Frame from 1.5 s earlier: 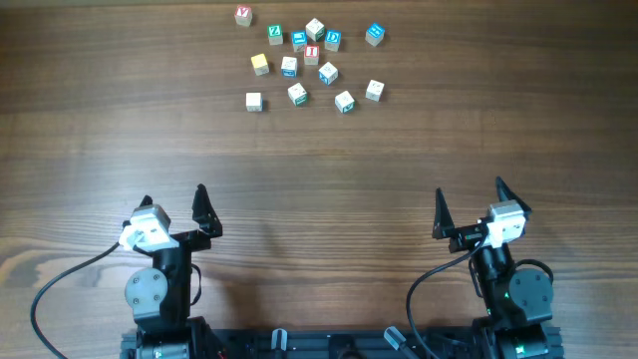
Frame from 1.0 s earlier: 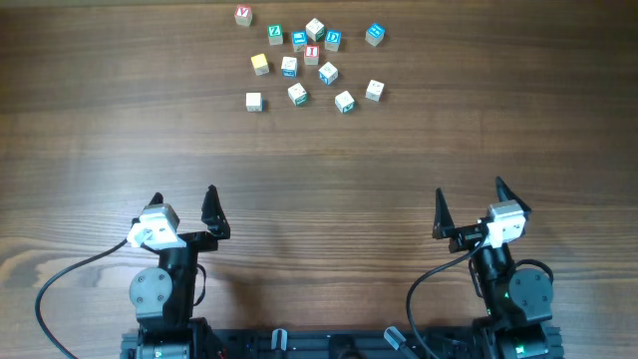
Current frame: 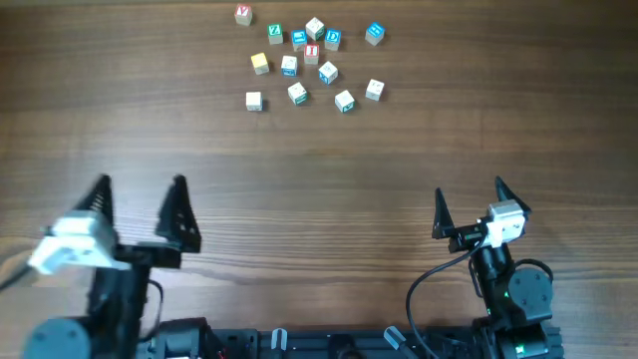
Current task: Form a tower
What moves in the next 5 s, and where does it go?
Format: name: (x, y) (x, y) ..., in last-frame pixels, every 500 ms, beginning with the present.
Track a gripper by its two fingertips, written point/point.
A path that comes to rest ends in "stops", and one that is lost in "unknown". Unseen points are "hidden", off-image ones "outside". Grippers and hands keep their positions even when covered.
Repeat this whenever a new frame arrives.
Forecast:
plain white wooden block: (254, 102) (254, 102) (254, 102) (254, 102) (254, 102) (256, 102) (258, 103) hidden (296, 172) stops
robot's left gripper: (117, 176)/(184, 177) (170, 30)/(222, 18) (248, 78)/(248, 78) (234, 87)/(263, 80) (244, 105)/(269, 100) (251, 101)/(270, 97) (253, 107)/(265, 105) (288, 141)/(302, 139) (289, 170)/(307, 169) (292, 169)/(305, 168) (264, 140)/(307, 134)

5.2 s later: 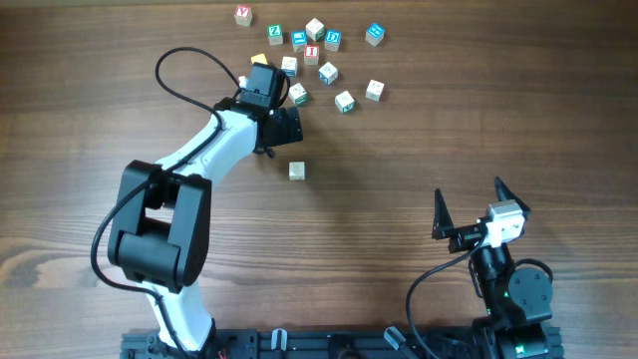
white block with green letters: (297, 94) (297, 94) (297, 94) hidden hidden hidden (244, 147) (256, 174) (255, 175) (253, 175) hidden
robot's left gripper: (249, 137)/(292, 129) (249, 137)/(292, 129) (257, 118)/(289, 111) (274, 80)/(304, 70) (280, 98)/(294, 93) (264, 98)/(275, 95) (234, 144)/(247, 141) (242, 170)/(261, 164) (245, 171)/(262, 166) (243, 173)/(260, 169) (248, 172)/(260, 170)

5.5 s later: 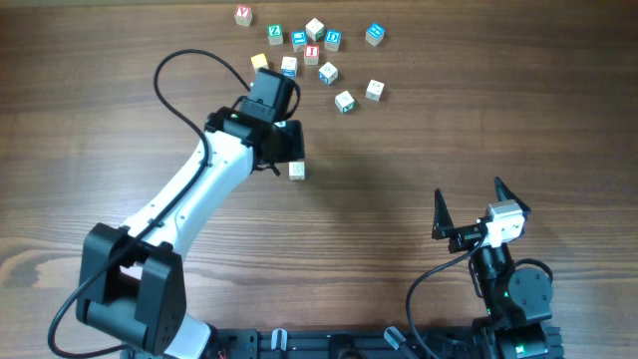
robot's left gripper: (283, 146)/(291, 145) (286, 158)/(294, 158) (291, 164)/(299, 163) (291, 164)/(299, 164) (292, 164)/(299, 164) (290, 163)/(298, 163) (289, 163)/(297, 163) (289, 164)/(299, 163) (291, 163)/(300, 162) (286, 163)/(306, 162) (289, 165)/(320, 165)

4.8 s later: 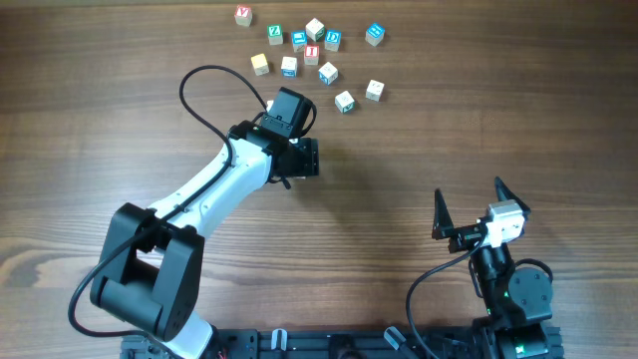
robot's left gripper: (281, 164)/(312, 162) (289, 163)/(315, 164) (295, 166)/(310, 167) (269, 119)/(301, 115) (166, 119)/(206, 97) stops
robot's right gripper: (438, 190)/(493, 178) (438, 190)/(493, 178) (438, 190)/(493, 178) (438, 190)/(493, 178) (438, 190)/(493, 178) (438, 190)/(493, 178) (442, 169)/(501, 148) (398, 57)/(435, 63) (288, 148)/(328, 143) (288, 170)/(319, 170) (295, 166)/(308, 166)

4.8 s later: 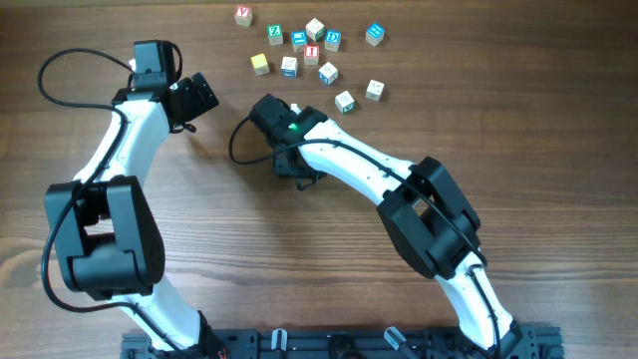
white block with teal letters: (344, 102) (344, 102) (344, 102) (344, 102) (346, 103) hidden hidden (329, 135) stops
robot's right gripper: (293, 167)/(310, 168) (283, 164)/(317, 162) (337, 70)/(362, 65) (337, 101)/(356, 93) (337, 99)/(356, 92) (340, 105)/(357, 98) (343, 103)/(357, 97) (329, 131)/(341, 128) (322, 133)/(335, 129) stops

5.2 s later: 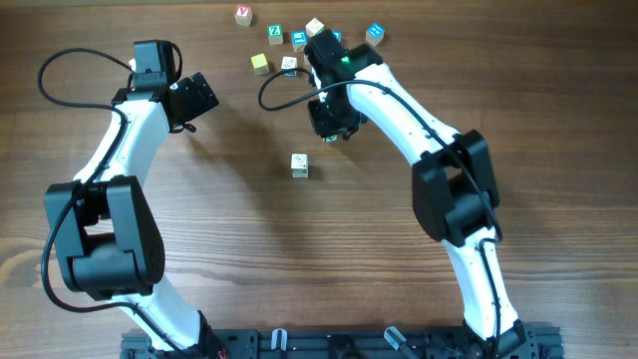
white block with teal letters: (331, 134) (313, 144) (301, 152) (298, 155) stops
robot's right gripper: (324, 132)/(336, 129) (314, 131)/(327, 131) (289, 148)/(302, 147) (293, 148)/(307, 148) (288, 152)/(302, 152) (289, 156)/(303, 157) (291, 158)/(304, 159) (290, 157)/(303, 158) (292, 157)/(305, 158) (280, 145)/(313, 146) (353, 56)/(384, 58)

